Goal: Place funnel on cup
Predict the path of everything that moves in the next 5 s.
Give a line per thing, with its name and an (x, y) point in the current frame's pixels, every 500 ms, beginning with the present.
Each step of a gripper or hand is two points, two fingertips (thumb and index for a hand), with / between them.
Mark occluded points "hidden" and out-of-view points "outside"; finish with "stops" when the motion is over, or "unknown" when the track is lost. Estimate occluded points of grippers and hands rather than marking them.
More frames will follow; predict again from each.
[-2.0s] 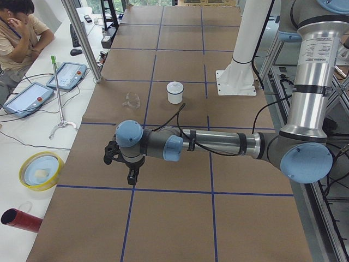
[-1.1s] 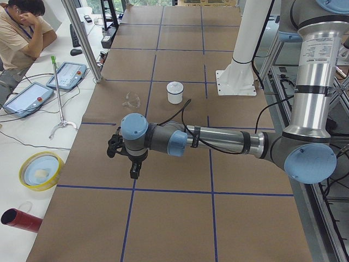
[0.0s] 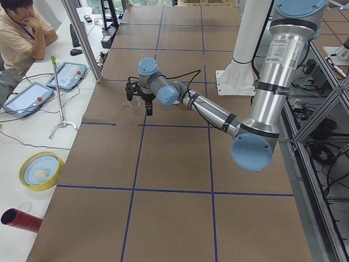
white round lid: hidden (175, 87) (175, 87) (175, 87) (175, 87) (174, 86) (172, 83) (169, 90) (173, 103) (175, 111) (177, 115)
seated person's hand: (26, 24)/(23, 20) (33, 20)/(33, 13) (33, 19)/(33, 12) (31, 18)/(33, 11) (30, 17)/(31, 10) (29, 17)/(30, 10) (28, 16)/(28, 9) (26, 17)/(27, 10) (29, 17)/(29, 11) (31, 18)/(32, 11) (32, 19)/(34, 12)
robot's left gripper: (149, 115)/(148, 101) (162, 94)/(158, 83) (171, 88)/(167, 78) (175, 89)/(172, 80) (176, 89)/(173, 81) (176, 87)/(175, 84) (173, 81)/(171, 78) (171, 91)/(169, 88) (174, 105)/(172, 101) (176, 112)/(174, 108) (178, 115)/(176, 111)

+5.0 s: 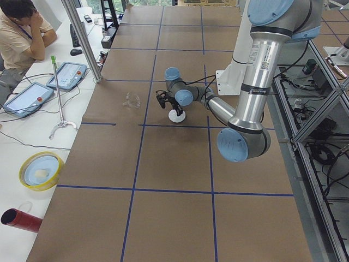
robot's left gripper: (178, 115)/(176, 111) (169, 109)/(161, 100) (152, 99)/(140, 91) (136, 94)/(123, 88) (131, 97)/(118, 92) (131, 98)/(119, 93) (131, 99)/(119, 93) (129, 98)/(120, 94) (127, 98)/(121, 96) (127, 99)/(122, 97) (124, 96)/(124, 96)

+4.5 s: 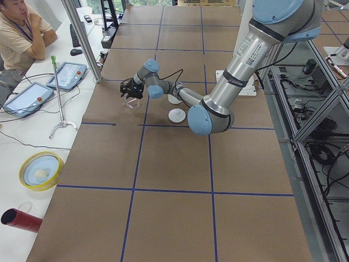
clear funnel: (132, 100) (133, 97) (133, 94) (140, 89) (152, 81) (164, 79) (175, 77) (176, 82) (176, 84) stops
robot's left gripper: (127, 99)/(122, 97) (124, 96)/(124, 96) (124, 90)/(124, 90) (132, 84)/(132, 84) (144, 76)/(144, 76) (161, 74)/(161, 74) (168, 74)/(168, 74) (169, 79)/(169, 79) (171, 83)/(169, 82) (175, 83)/(167, 80) (175, 82)/(167, 77)

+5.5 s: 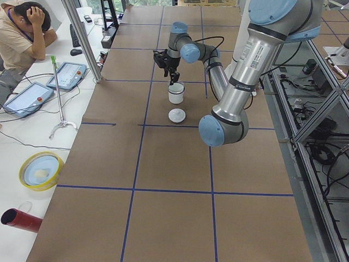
seated person's hand: (28, 17)/(27, 9) (25, 16)/(23, 9) (22, 15)/(19, 8) (23, 15)/(21, 8) (25, 16)/(25, 8) (25, 15)/(23, 8) (28, 16)/(28, 10) (26, 19)/(24, 13) (22, 21)/(19, 17) (19, 22)/(14, 18) (17, 21)/(11, 15)
robot's left gripper: (171, 86)/(166, 78) (160, 108)/(158, 95) (154, 145)/(156, 129) (157, 185)/(162, 167) (157, 193)/(161, 173) (153, 192)/(156, 172) (149, 186)/(150, 166) (151, 187)/(153, 168) stops

